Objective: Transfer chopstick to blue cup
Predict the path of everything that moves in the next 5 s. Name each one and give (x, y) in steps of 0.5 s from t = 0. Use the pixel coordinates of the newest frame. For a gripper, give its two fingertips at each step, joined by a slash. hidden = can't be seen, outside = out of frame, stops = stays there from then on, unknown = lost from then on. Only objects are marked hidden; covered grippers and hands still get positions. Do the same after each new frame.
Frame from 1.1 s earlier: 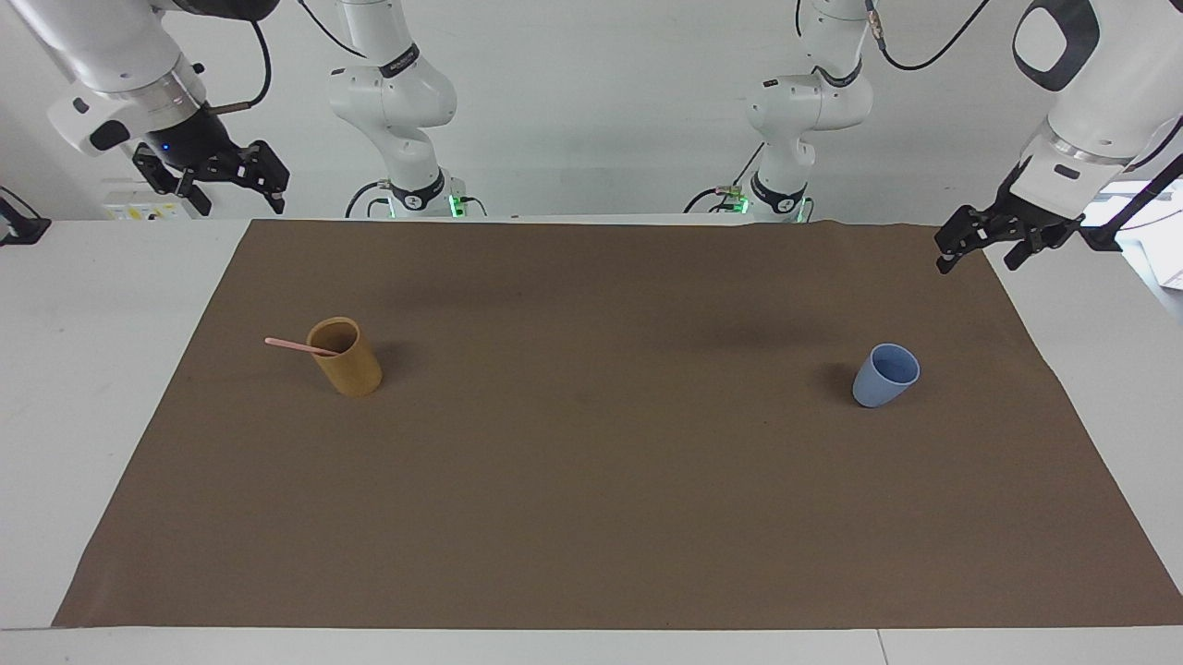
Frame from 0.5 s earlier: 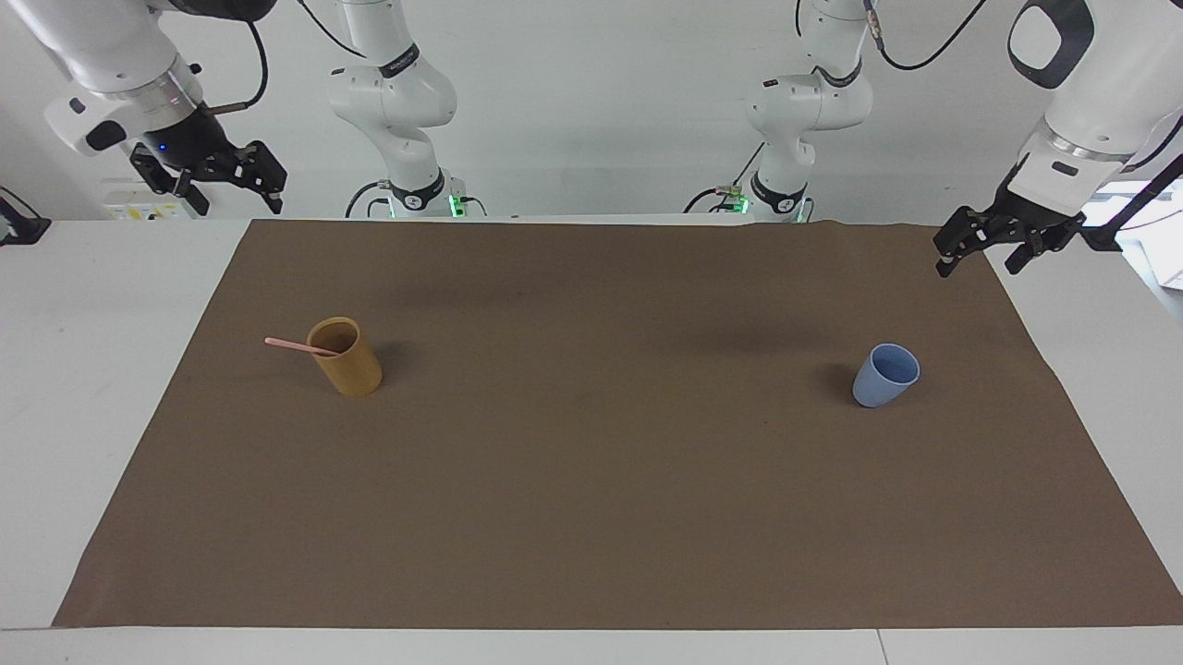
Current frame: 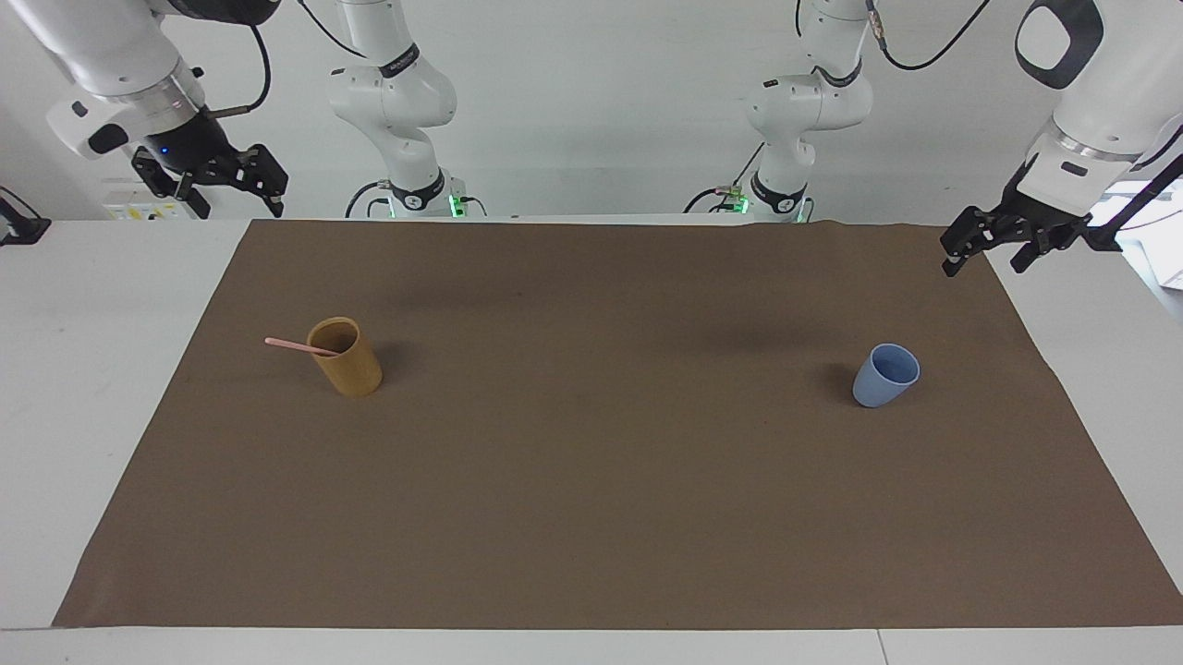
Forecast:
blue cup: (885, 375) (885, 375) (885, 375) (885, 375) (885, 375) (885, 375) (885, 375) (885, 375) (885, 375) (883, 376) (755, 369)
robot's left gripper: (954, 271)/(1017, 266) (954, 270)/(1017, 266) (954, 270)/(1017, 266) (954, 270)/(1017, 266) (954, 270)/(1017, 266) (954, 270)/(1017, 266) (954, 270)/(1017, 266) (933, 301)/(993, 296) (899, 351)/(945, 343) (905, 365)/(913, 363) (760, 364)/(762, 364)
robot's right gripper: (210, 217)/(279, 216) (216, 252)/(284, 251) (223, 279)/(288, 279) (243, 305)/(302, 305) (249, 311)/(307, 311) (249, 320)/(306, 319) (249, 321)/(307, 321) (257, 341)/(312, 340) (265, 348)/(312, 347) (274, 348)/(303, 347) (278, 348)/(303, 347)

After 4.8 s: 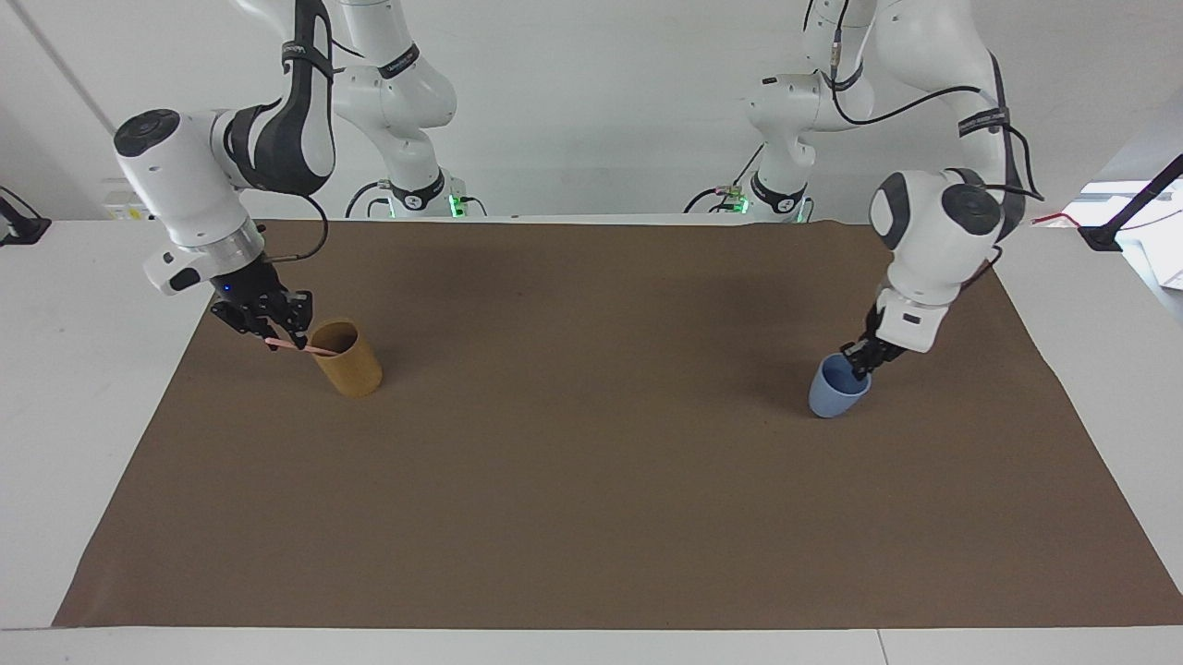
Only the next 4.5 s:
pink chopstick: (316, 351) (316, 351) (306, 349) (285, 317) (345, 260) (559, 278) (619, 315) (621, 330) (637, 327) (619, 321)
blue cup: (839, 386) (649, 348) (636, 349) stops
tan wooden cup: (344, 357) (344, 357) (316, 351) stops
robot's left gripper: (856, 374)/(858, 373) (664, 337)/(666, 336) (647, 347)/(672, 337) (717, 318)/(763, 297) (923, 258)/(979, 245) (950, 246)/(1011, 237) (939, 250)/(1003, 245) stops
robot's right gripper: (278, 347)/(303, 346) (280, 348)/(302, 347) (284, 349)/(290, 349) (264, 319)/(271, 318) (304, 250)/(312, 249) (563, 275)/(570, 274) (609, 314)/(615, 314) (607, 322)/(617, 322) (518, 309)/(576, 312) (257, 209)/(333, 212)

